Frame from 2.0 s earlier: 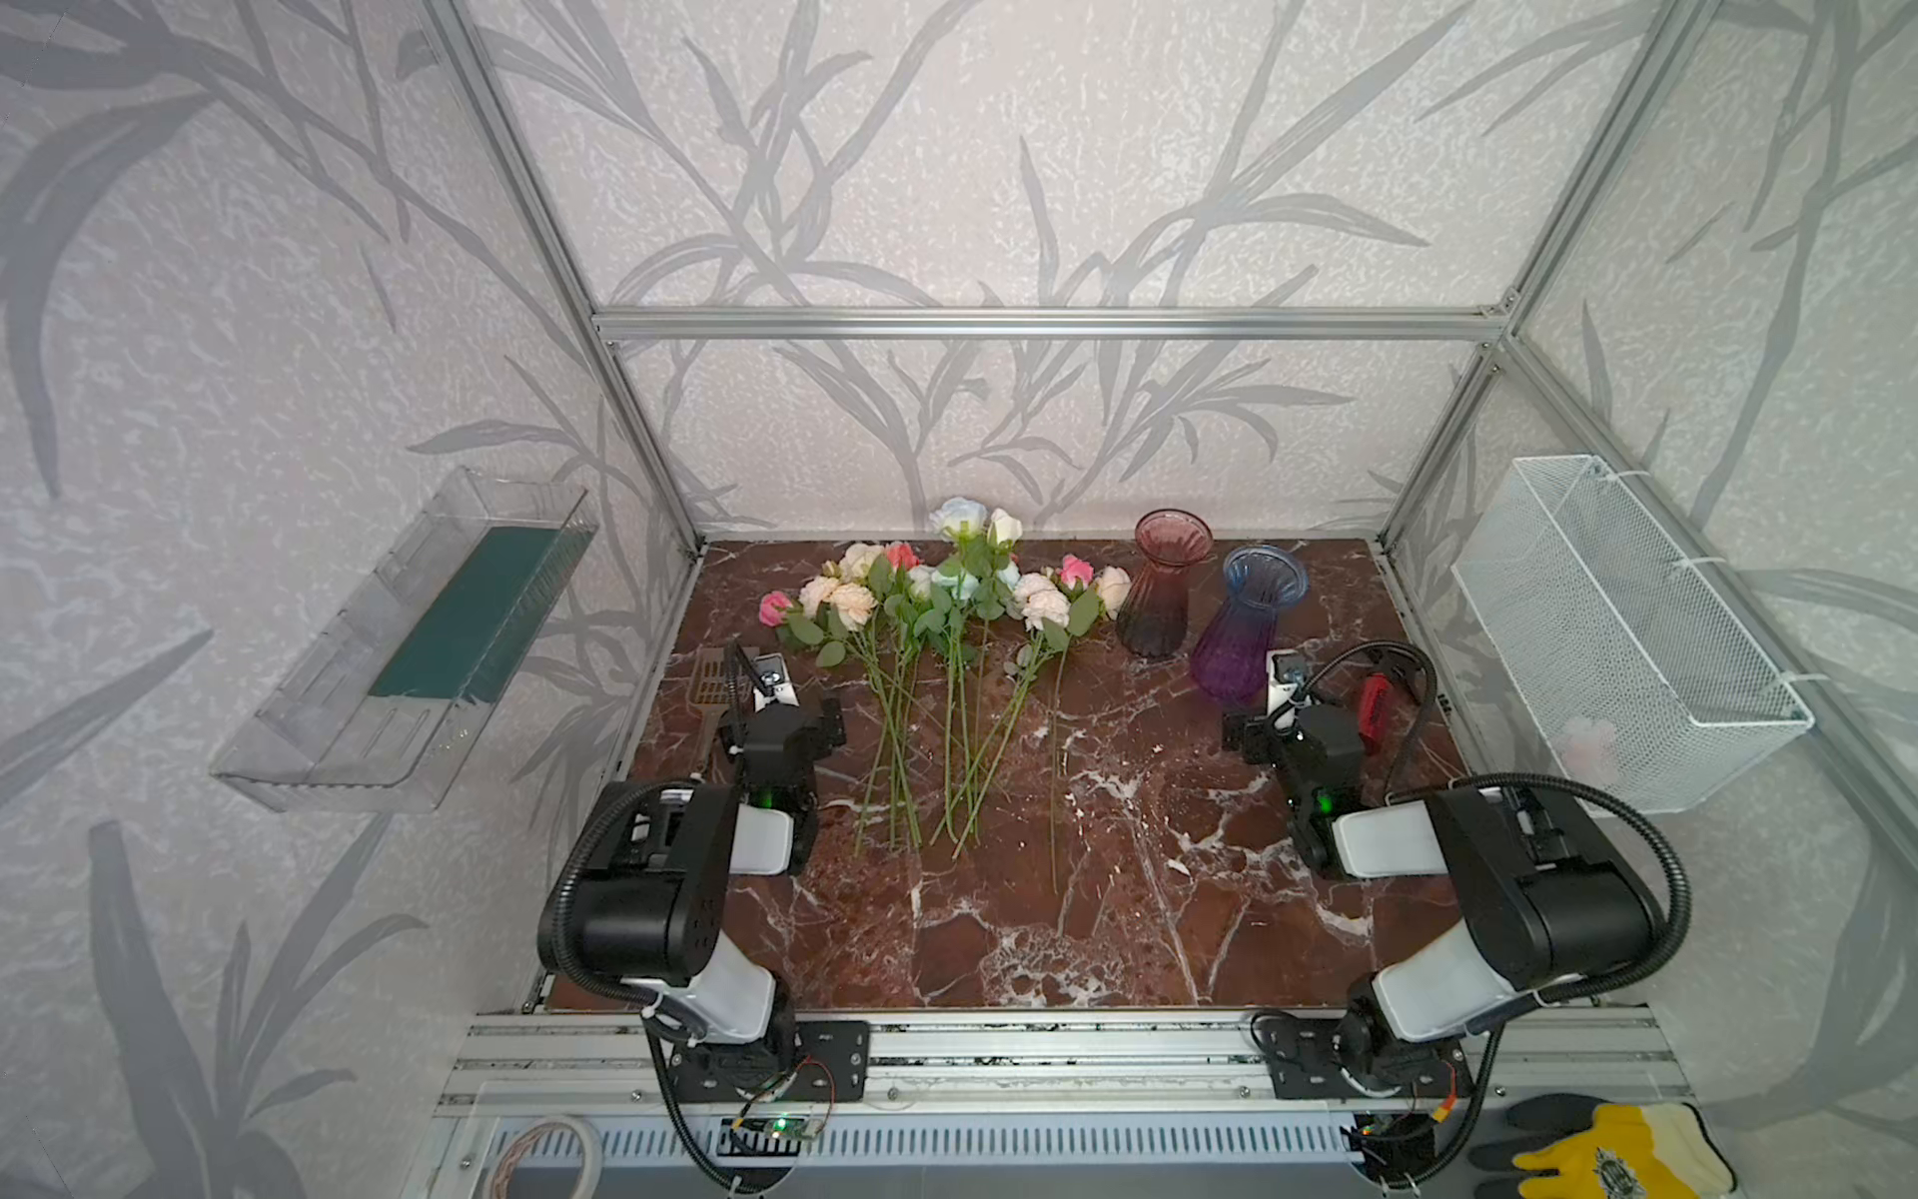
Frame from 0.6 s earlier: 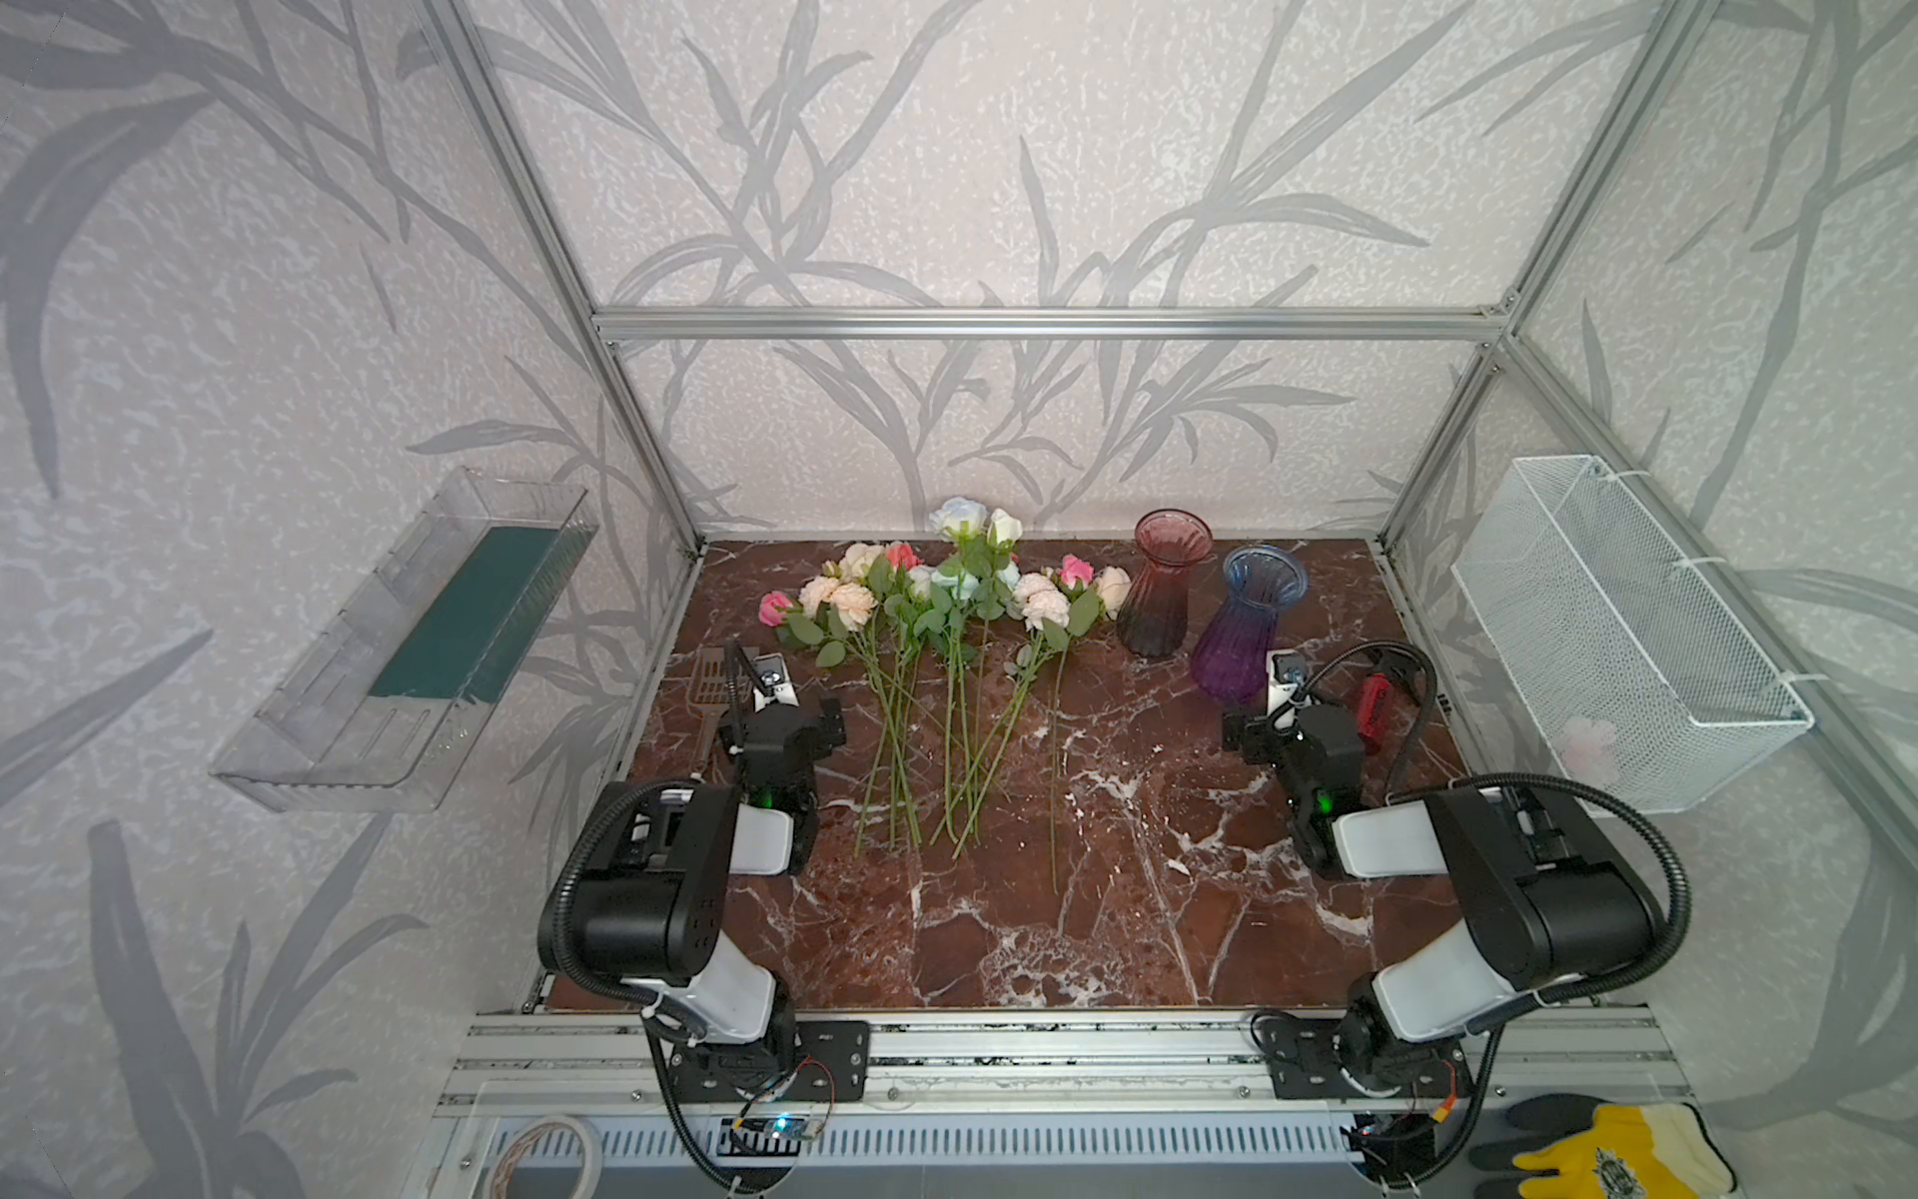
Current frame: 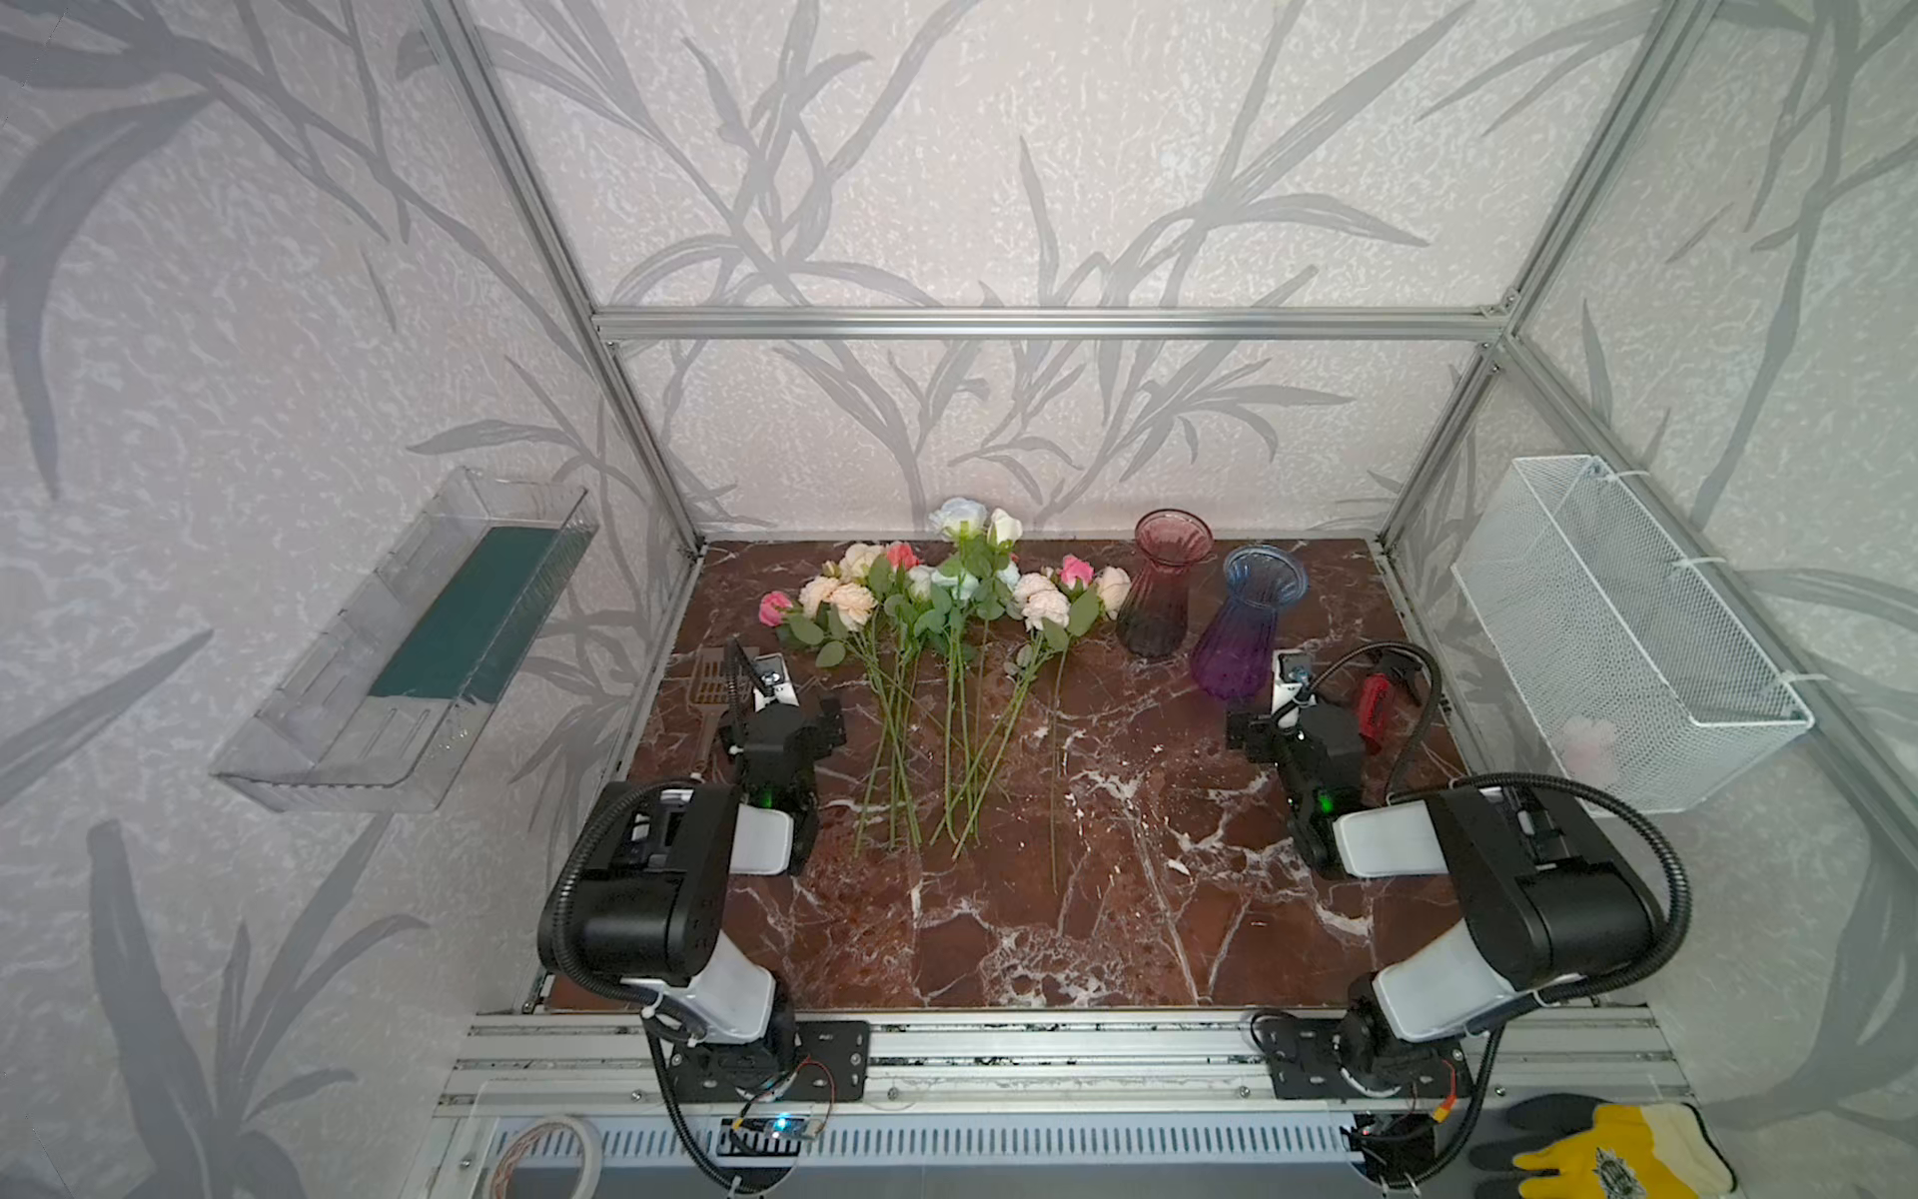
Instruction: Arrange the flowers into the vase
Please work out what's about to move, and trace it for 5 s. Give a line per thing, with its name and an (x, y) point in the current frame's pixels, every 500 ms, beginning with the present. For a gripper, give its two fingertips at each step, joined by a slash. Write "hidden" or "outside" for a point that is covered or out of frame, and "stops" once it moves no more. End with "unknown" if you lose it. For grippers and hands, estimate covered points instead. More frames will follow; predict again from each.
blue-purple glass vase: (1244, 623) (1244, 623) (1244, 623) (1244, 623) (1244, 623) (1244, 623) (1244, 623) (1250, 620) (1244, 659) (1201, 729) (1193, 743)
robot's left gripper: (745, 706)/(818, 692) (707, 652)/(794, 639) (629, 574)/(724, 533) (728, 599)/(796, 559) (862, 538)/(904, 517) (926, 594)/(961, 579) (927, 594)/(962, 579) (926, 595)/(960, 581) (939, 609)/(972, 599) (1007, 666)/(1042, 666) (1040, 720)/(1077, 727)
robot's right gripper: (1237, 690)/(1309, 686) (1246, 694)/(1322, 692) (1339, 650)/(1425, 680) (1324, 680)/(1375, 695) (1292, 562)/(1341, 579) (1278, 562)/(1312, 574) (1276, 585)/(1294, 591) (1285, 588)/(1290, 590) (1283, 627)/(1288, 630) (1226, 697)/(1231, 698) (1224, 703)/(1235, 707)

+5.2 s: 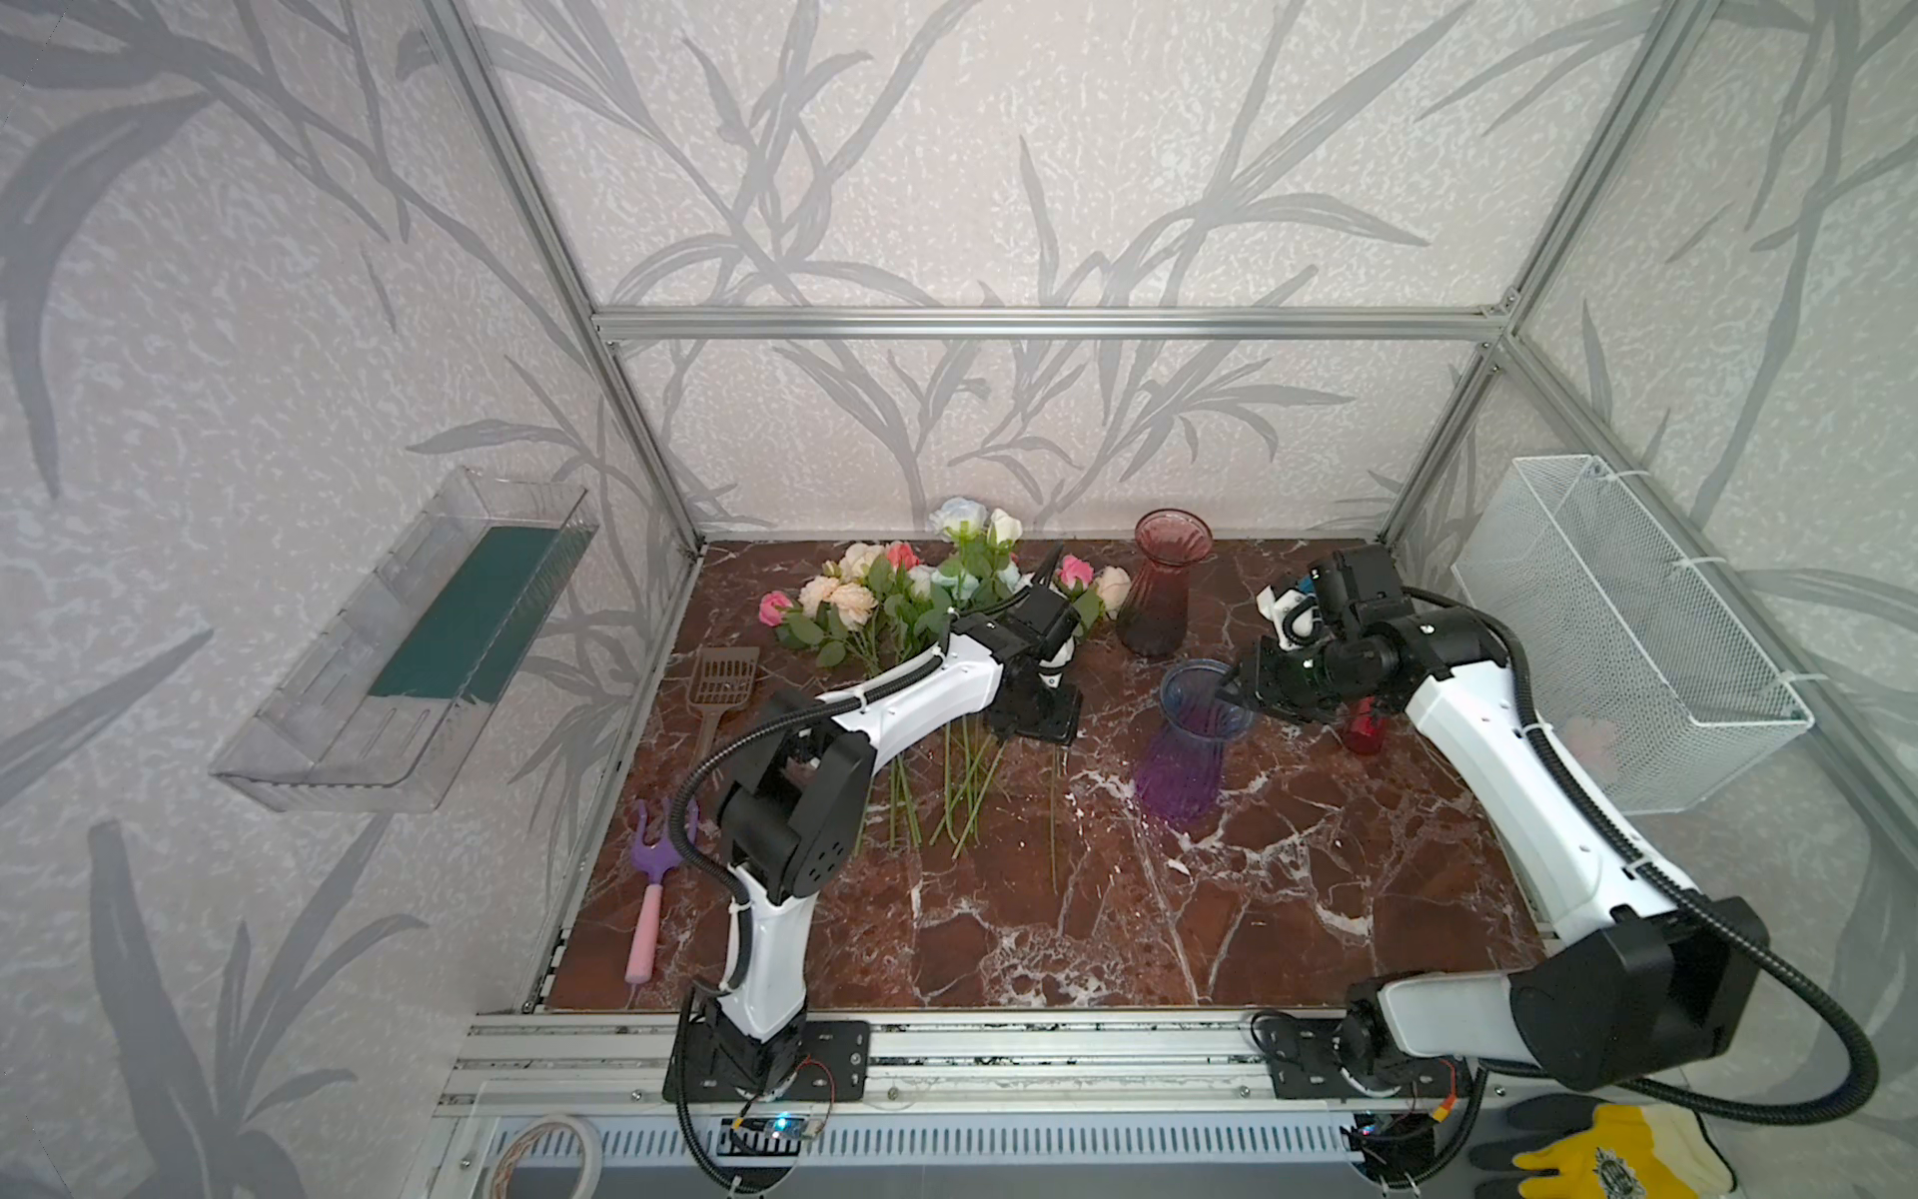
bright pink rose: (1061, 695) (1061, 695) (1068, 693) (1052, 619) (1040, 531) (1098, 517) (1106, 517) (1142, 493) (1287, 434) (1368, 459) (1270, 562)
robot's left gripper: (1041, 728)/(1078, 735) (1047, 756)/(1070, 761) (1059, 757)/(1059, 757) (1034, 693)/(1034, 693) (1037, 643)/(1037, 643) (1099, 656)/(1099, 656) (1106, 661)/(1107, 661) (1081, 650)/(1121, 673) (1000, 614)/(1059, 634) stops
robot's right gripper: (1215, 692)/(1236, 700) (1255, 678)/(1288, 685) (1273, 679)/(1306, 685) (1268, 678)/(1299, 684) (1207, 648)/(1237, 643) (1119, 617)/(1142, 608) (1082, 583)/(1095, 580) (1094, 565)/(1095, 565) (1239, 481)/(1241, 481) (1287, 506)/(1289, 506) (1229, 613)/(1237, 614)

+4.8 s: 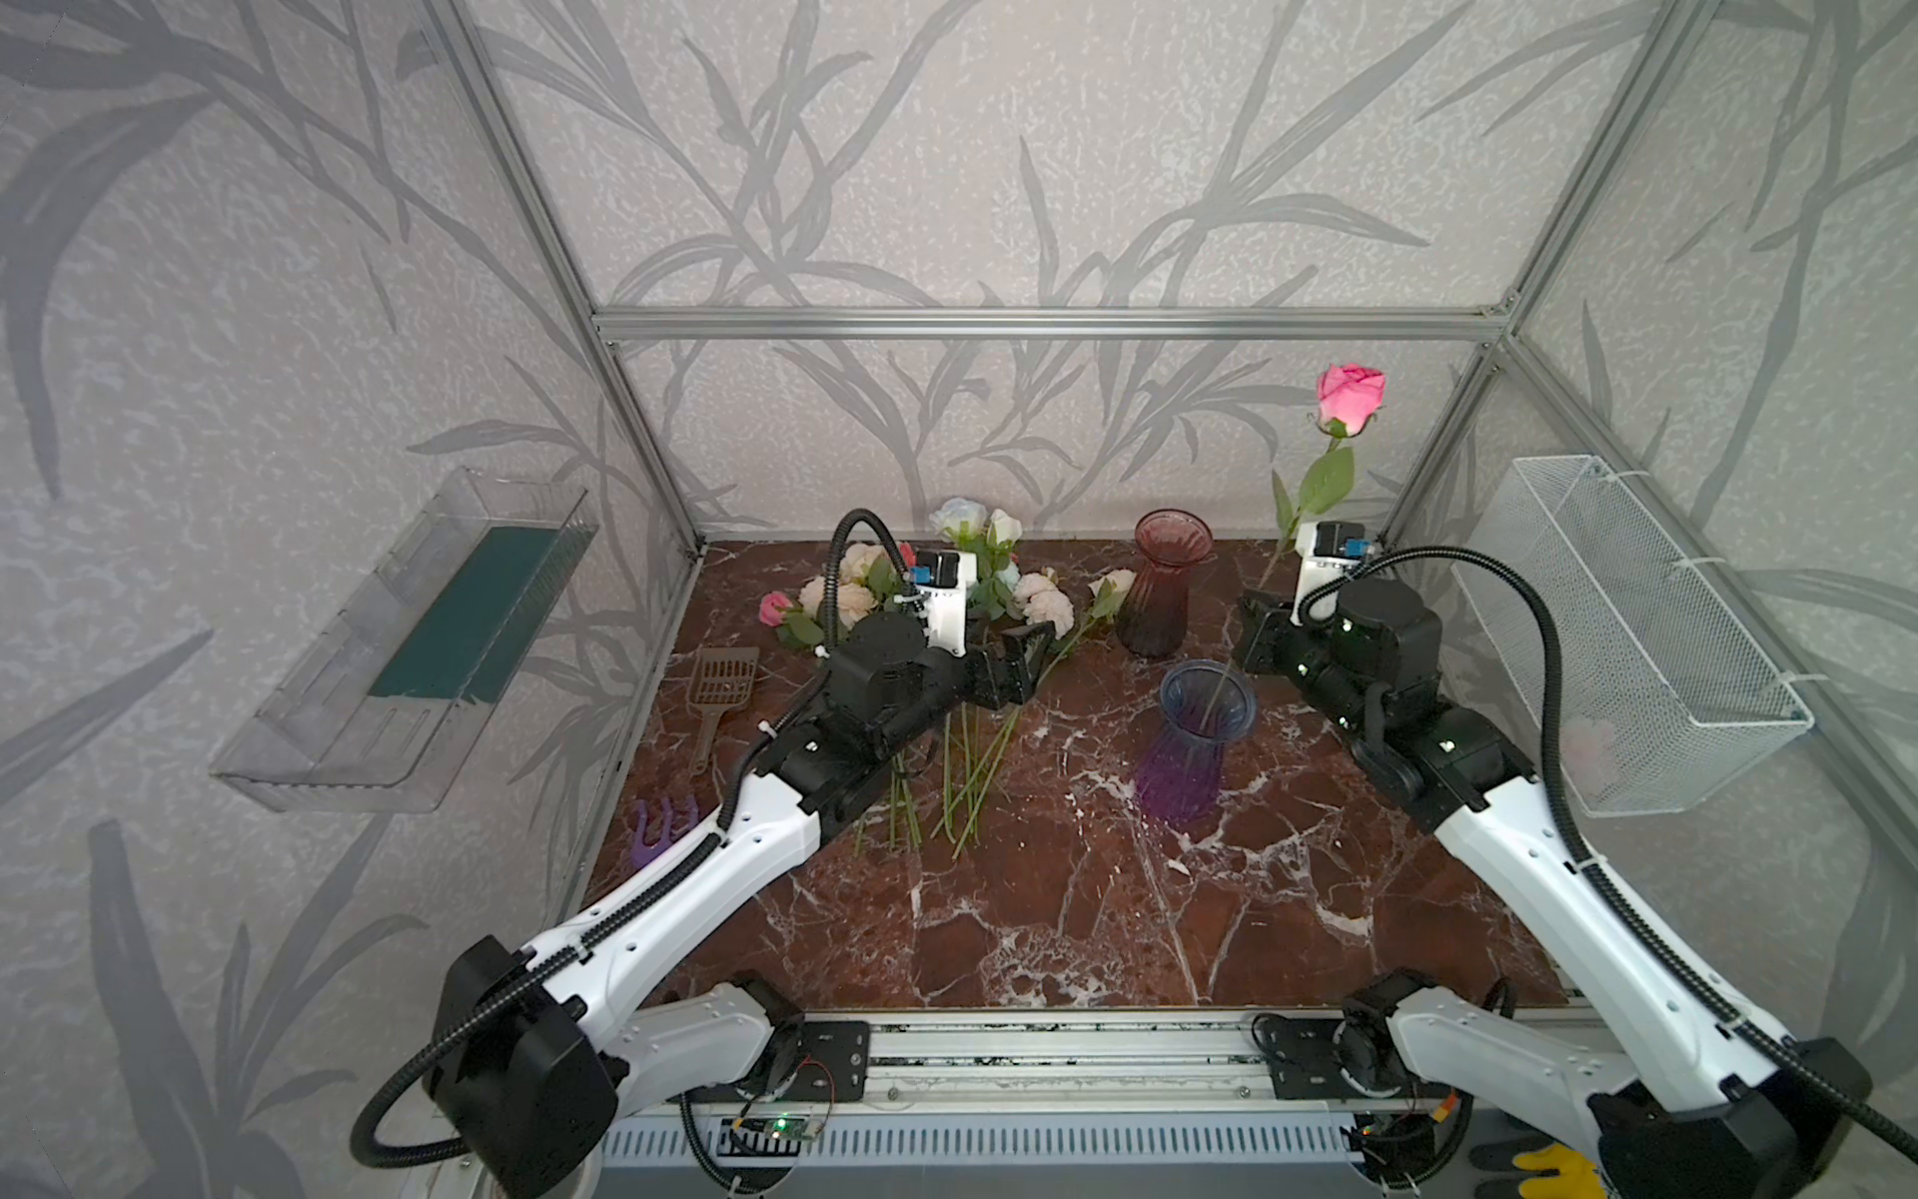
bright pink rose: (1286, 546) (1247, 588) (1272, 599) (1292, 611) stops
cream rose: (1034, 683) (1034, 683) (1034, 683) (1034, 683) (1034, 683) (1032, 683) (1037, 649) (1037, 577) (1055, 514) (1115, 514) (1143, 531)
robot's left gripper: (991, 612)/(1050, 625) (998, 619)/(1055, 631) (1007, 626)/(1059, 635) (1003, 657)/(1029, 662) (993, 719)/(1016, 729) (1001, 731)/(1007, 734) (1010, 713)/(1011, 713) (1013, 667)/(1014, 667) (1035, 638)/(1036, 638) (1092, 668)/(1093, 668) (1107, 685)/(1108, 685)
robot's right gripper: (1243, 590)/(1246, 590) (1217, 633)/(1240, 636) (1240, 670)/(1272, 672) (1266, 721)/(1286, 721) (1263, 735)/(1283, 736) (1260, 736)/(1280, 736) (1259, 733)/(1279, 734) (1259, 713)/(1279, 714) (1228, 676)/(1247, 674) (1115, 639)/(1133, 632) (1101, 608)/(1107, 607)

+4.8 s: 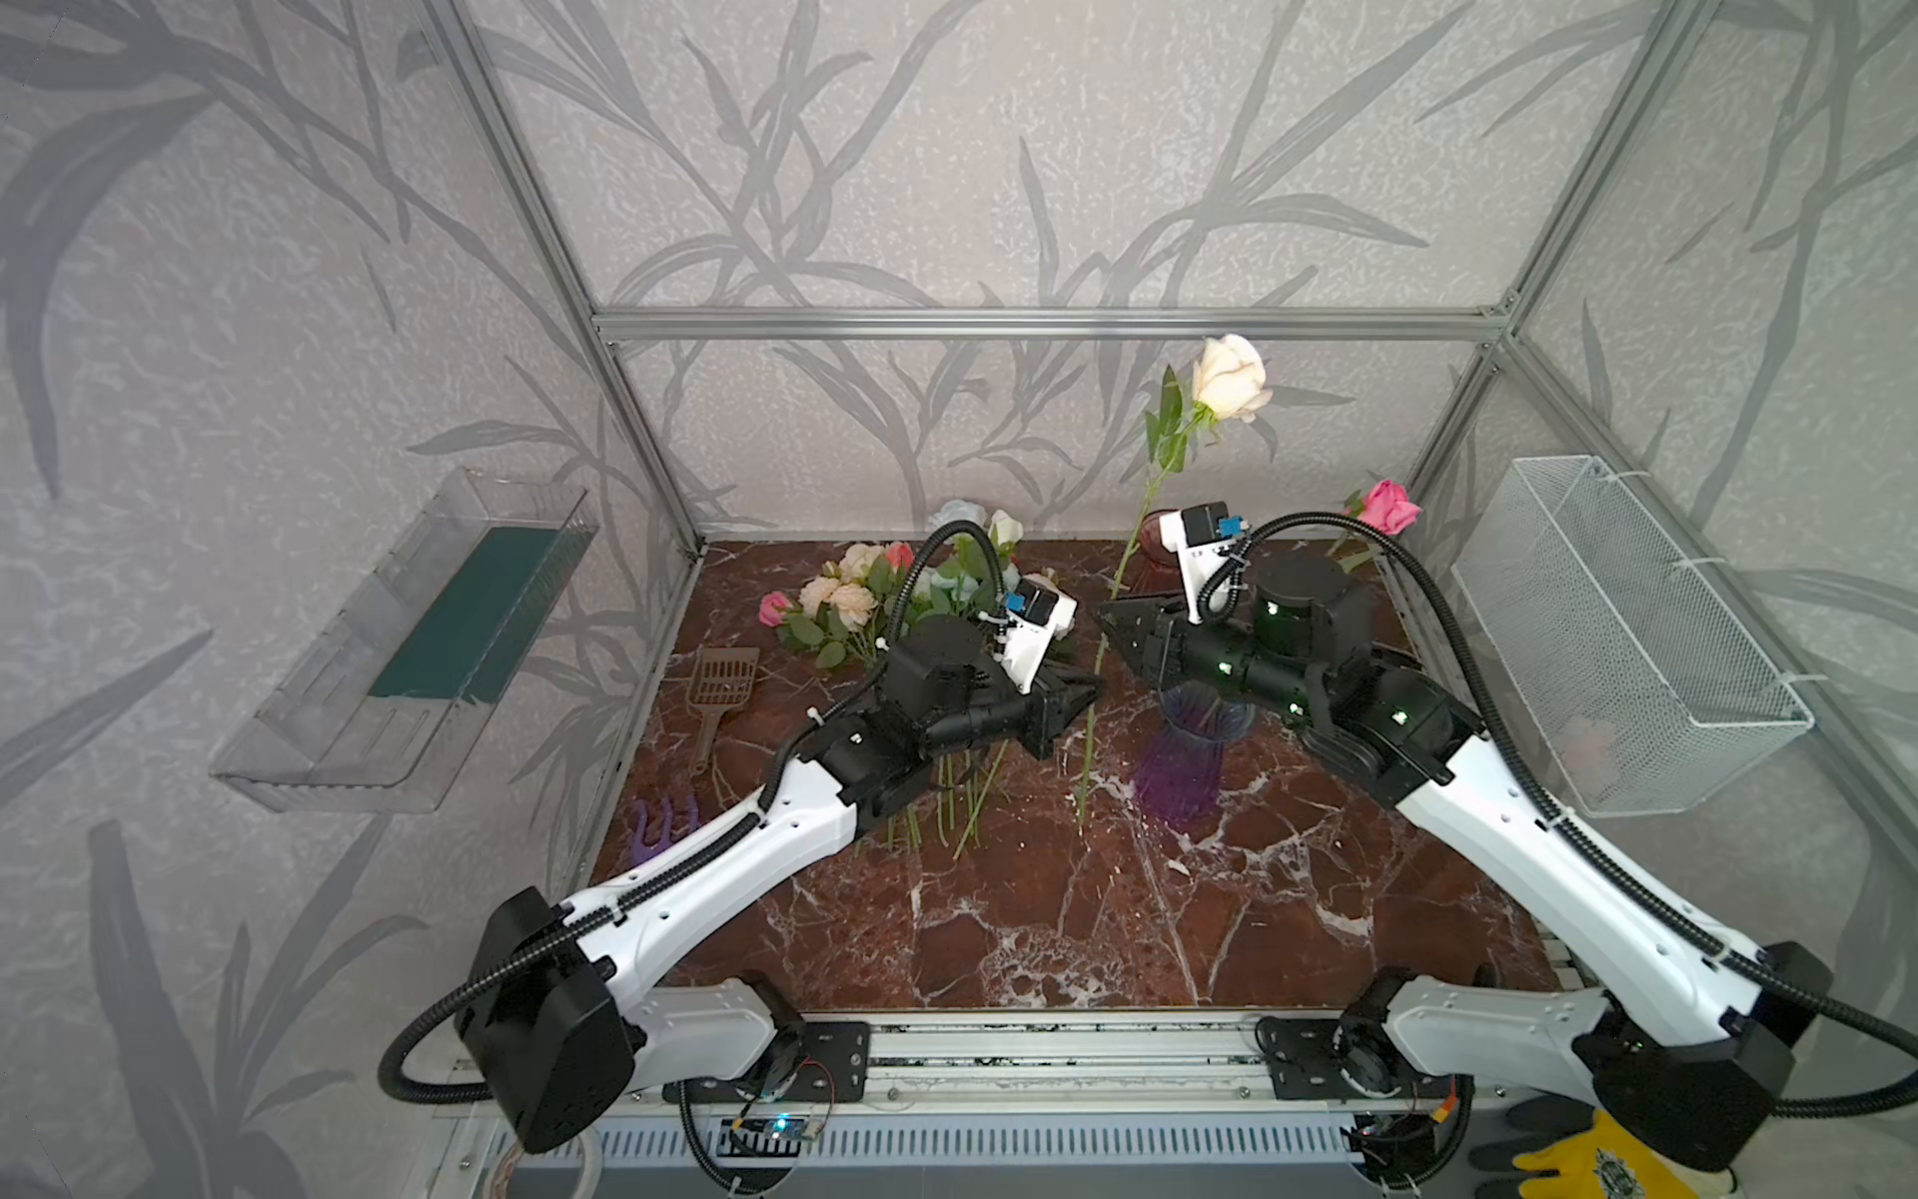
cream rose: (1142, 531) (1144, 531) (1162, 516) (1272, 427) (1269, 477) (1232, 563) (1219, 577) stops
robot's left gripper: (1106, 683)/(1106, 683) (1107, 684)/(1108, 684) (1084, 665)/(1116, 689) (1018, 633)/(1062, 652) (1013, 630)/(1059, 648) (1019, 636)/(1064, 655) (1022, 641)/(1068, 660) (1018, 646)/(1064, 663) (1020, 656)/(1055, 667) (999, 723)/(1031, 737) (1007, 744)/(1016, 748)
robot's right gripper: (1094, 612)/(1111, 608) (1106, 605)/(1107, 605) (1117, 596)/(1118, 596) (1228, 507)/(1229, 507) (1222, 564)/(1223, 564) (1209, 638)/(1209, 638) (1212, 643)/(1227, 640) (1225, 648)/(1241, 645) (1213, 668)/(1226, 664) (1235, 691)/(1254, 684) (1238, 698)/(1257, 691)

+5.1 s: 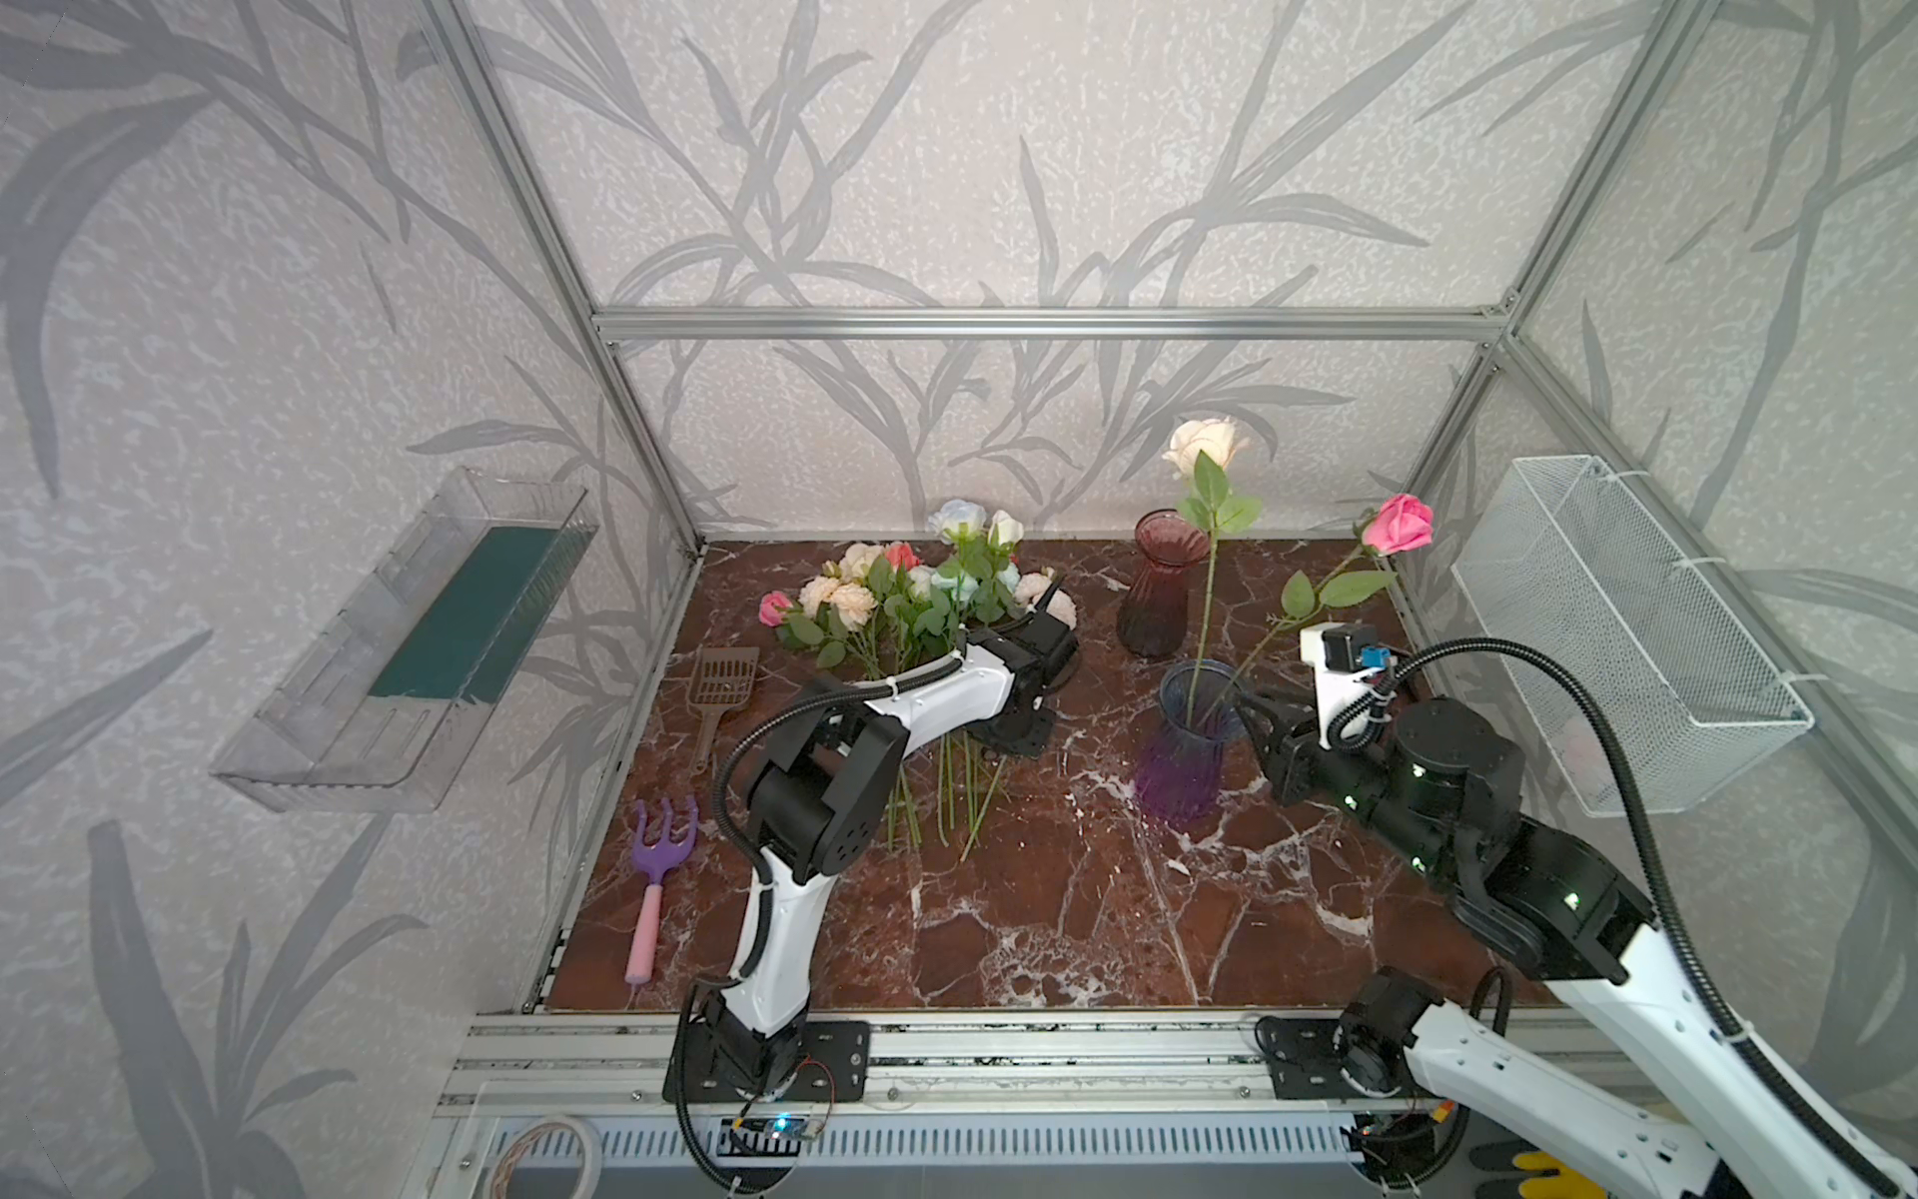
pale pink peony spray: (1019, 692) (1025, 680) (1025, 619) (1041, 550) (1094, 531) (1094, 531) (1121, 522) (1232, 469) (1279, 480) (1259, 588) (1271, 620)
robot's left gripper: (1011, 743)/(1016, 745) (1019, 728)/(1019, 728) (1021, 686)/(1021, 686) (1028, 661)/(1029, 661) (1073, 668)/(1073, 668) (1073, 668)/(1074, 668) (1020, 633)/(1072, 661) (938, 611)/(1002, 623) (939, 612)/(1003, 623) (945, 615)/(1008, 626) (952, 623)/(1016, 634)
robot's right gripper: (1238, 698)/(1258, 691) (1240, 697)/(1259, 691) (1231, 688)/(1249, 682) (1166, 653)/(1192, 643) (1081, 620)/(1102, 612) (1066, 618)/(1075, 614) (1095, 614)/(1097, 614) (1244, 564)/(1247, 562) (1259, 562)/(1262, 561) (1233, 651)/(1243, 649) (1237, 629)/(1259, 625)

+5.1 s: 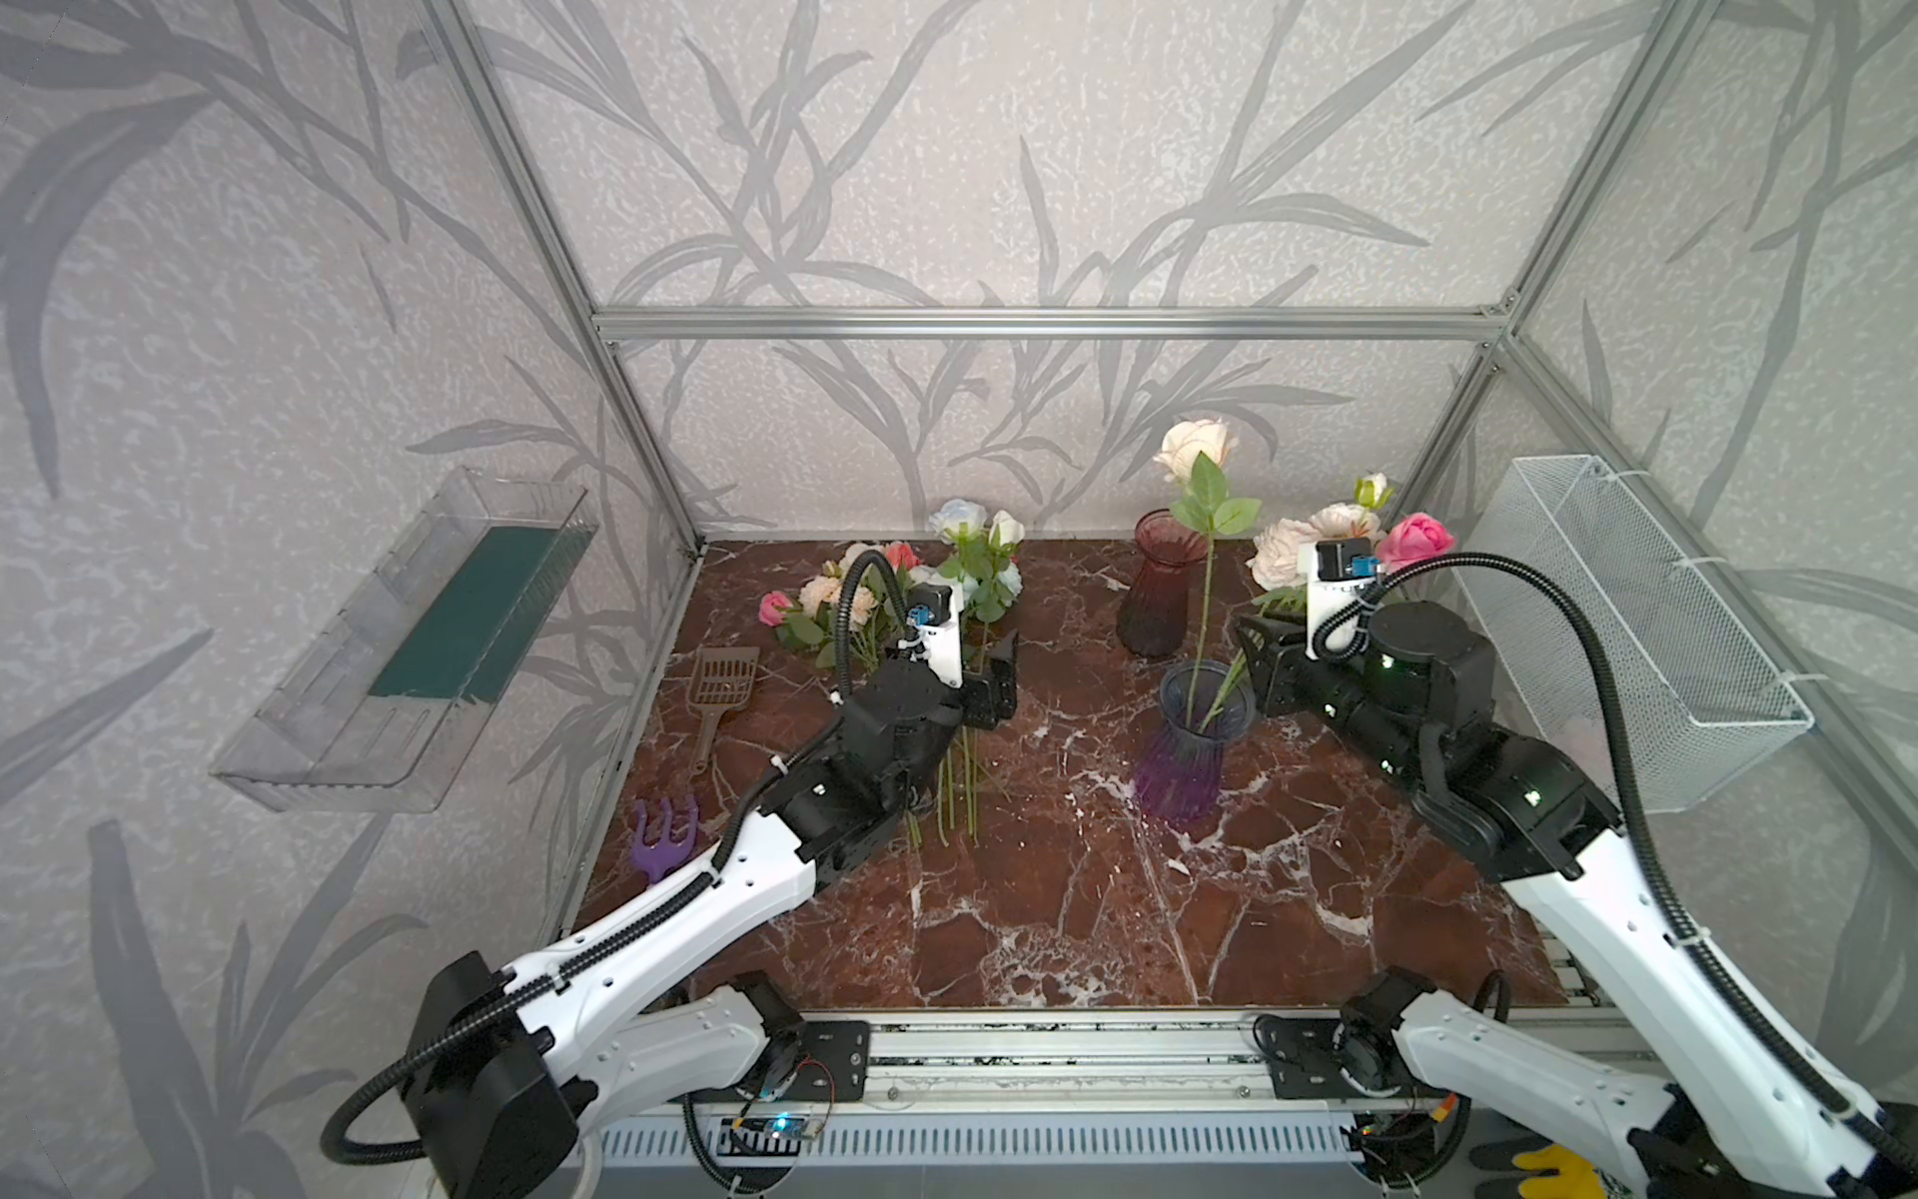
pale blue rose: (956, 644) (956, 644) (956, 644) (956, 644) (956, 644) (956, 644) (962, 644) (962, 644) (968, 647) (957, 547) (1040, 525)
robot's left gripper: (950, 623)/(1016, 634) (962, 625)/(1005, 628) (983, 693)/(1013, 698) (990, 704)/(1019, 711) (964, 678)/(989, 683) (959, 689)/(975, 691) (965, 692)/(965, 692) (962, 691)/(972, 692) (971, 704)/(971, 704) (954, 604)/(956, 604) (1064, 651)/(1065, 651)
robot's right gripper: (1237, 621)/(1260, 618) (1282, 665)/(1306, 660) (1279, 696)/(1303, 691) (1299, 713)/(1323, 708) (1277, 714)/(1298, 711) (1270, 711)/(1291, 708) (1269, 711)/(1289, 708) (1268, 711)/(1289, 708) (1272, 713)/(1294, 709) (1259, 703)/(1281, 699) (1182, 649)/(1210, 636)

